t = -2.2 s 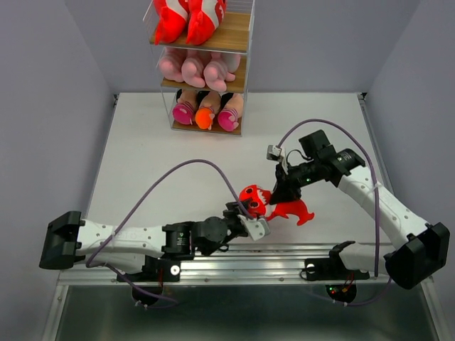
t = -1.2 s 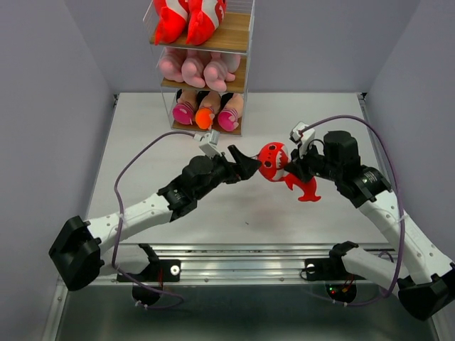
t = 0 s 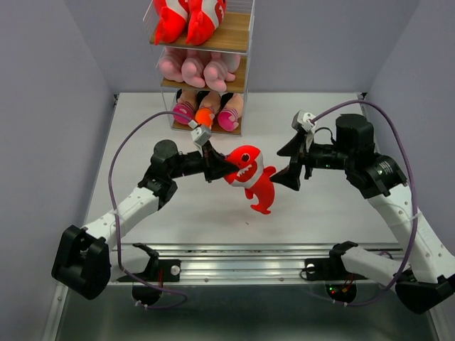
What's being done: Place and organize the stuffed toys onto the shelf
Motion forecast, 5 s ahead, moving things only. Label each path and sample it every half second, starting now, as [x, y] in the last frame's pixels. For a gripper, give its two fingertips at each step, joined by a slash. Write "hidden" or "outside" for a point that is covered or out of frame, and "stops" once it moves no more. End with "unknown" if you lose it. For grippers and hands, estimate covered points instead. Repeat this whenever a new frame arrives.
red shark plush: [252, 175] [252, 181] [251, 181] [253, 172] [254, 136] [248, 56] [242, 20] [243, 11] [239, 10] stops
robot's left gripper: [239, 167]/[239, 167] [241, 170]/[241, 171] [242, 165]/[242, 166] [243, 161]/[243, 162] [199, 106]/[217, 123] [165, 145]/[188, 156] [156, 158]/[180, 167] [158, 162]/[181, 170] [160, 163]/[182, 171] [160, 163]/[183, 170] [165, 161]/[187, 169]
robot's right gripper: [268, 178]/[276, 154] [263, 188]/[264, 171] [263, 189]/[262, 174] [260, 178]/[260, 178] [263, 145]/[263, 145] [254, 65]/[254, 65] [247, 27]/[247, 27] [250, 21]/[251, 21] [248, 17]/[254, 15] [254, 13]/[258, 11] [250, 12]/[264, 8]

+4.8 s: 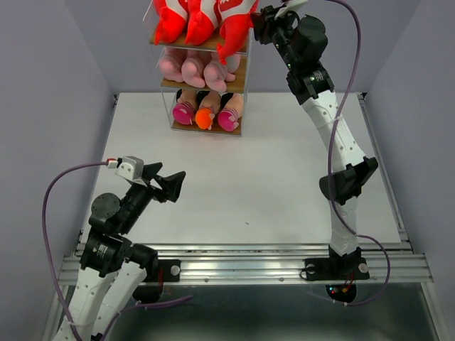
robot's left gripper: [163, 162]/[185, 170] [165, 156]/[188, 163] [171, 113]/[196, 119] [199, 51]/[227, 57] [220, 37]/[248, 43] [220, 35]/[247, 42] outside outside [216, 41]/[241, 41] [217, 37]/[242, 37] [227, 42]/[242, 42]
robot's right gripper: [252, 12]/[262, 9] [251, 11]/[271, 5] [275, 46]/[302, 34] [267, 191]/[268, 171] [270, 197]/[270, 175] stops

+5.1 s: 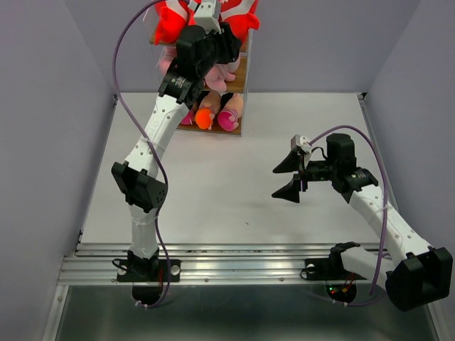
red shark plush: [238, 11] [239, 11] [239, 4] [257, 36] [250, 124] [259, 142] [261, 146] [264, 156] [267, 151] stops
robot's left gripper: [230, 41]/[240, 41] [238, 39]/[238, 39] [236, 24]/[236, 24] [253, 77]/[253, 77] [231, 154]/[231, 154] [239, 163]/[239, 163] [242, 166]/[246, 170] [214, 147]/[231, 167] [237, 177]/[244, 195] [239, 171]/[242, 191] [244, 170]/[246, 183]
robot's right gripper: [271, 194]/[272, 172] [271, 194]/[272, 172] [271, 194]/[272, 171] [274, 177]/[281, 157] [288, 129]/[297, 116] [271, 123]/[283, 127] [267, 139]/[268, 140] [277, 146]/[276, 144] [283, 140]/[281, 135] stops

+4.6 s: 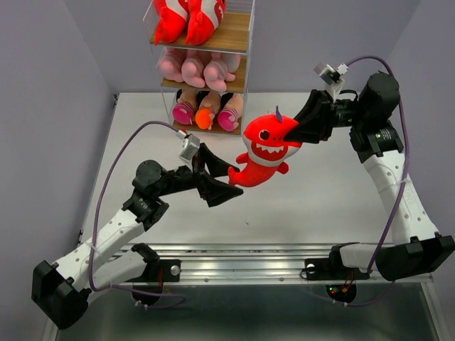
red shark plush: [267, 147] [267, 151] [262, 153] [230, 108] [220, 44] [232, 18] [237, 10] [237, 12] stops
robot's left gripper: [240, 170]/[243, 190] [245, 171]/[247, 180] [242, 178]/[242, 178] [211, 138]/[211, 138] [209, 80]/[209, 80] [227, 34]/[227, 34] [230, 32]/[230, 32] [228, 32]/[228, 32] [233, 38]/[233, 38] [230, 37]/[239, 39] [220, 21]/[238, 23]
robot's right gripper: [283, 137]/[281, 133] [281, 138]/[279, 133] [281, 143]/[275, 127] [280, 130]/[290, 110] [278, 172]/[290, 160] [278, 174]/[290, 159] [279, 174]/[291, 158] [279, 173]/[291, 156] stops

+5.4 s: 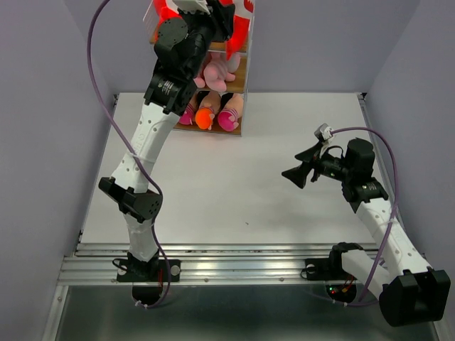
robot's left gripper: [219, 4]/[232, 4] outside [223, 1]/outside outside outside [218, 5]/outside [217, 5]/outside outside [137, 53]/[169, 51] [135, 159]/[164, 159] [139, 169]/[166, 173]
robot's right gripper: [281, 172]/[294, 156] [281, 172]/[294, 156] [281, 172]/[294, 156] [282, 172]/[294, 156] [283, 171]/[295, 156] [284, 171]/[296, 155] [284, 171]/[296, 155] [285, 169]/[298, 154] [293, 161]/[310, 150] [312, 148]/[336, 147] [324, 160]/[349, 164]

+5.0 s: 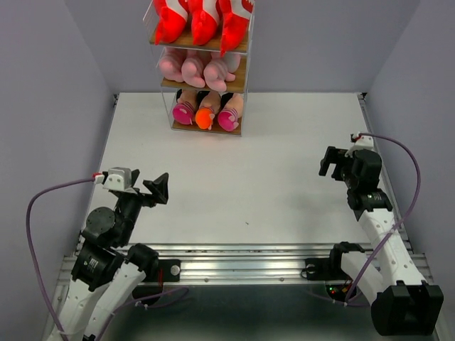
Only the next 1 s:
robot's left gripper: [139, 169]/[167, 172] [127, 175]/[154, 177] [127, 174]/[154, 176]

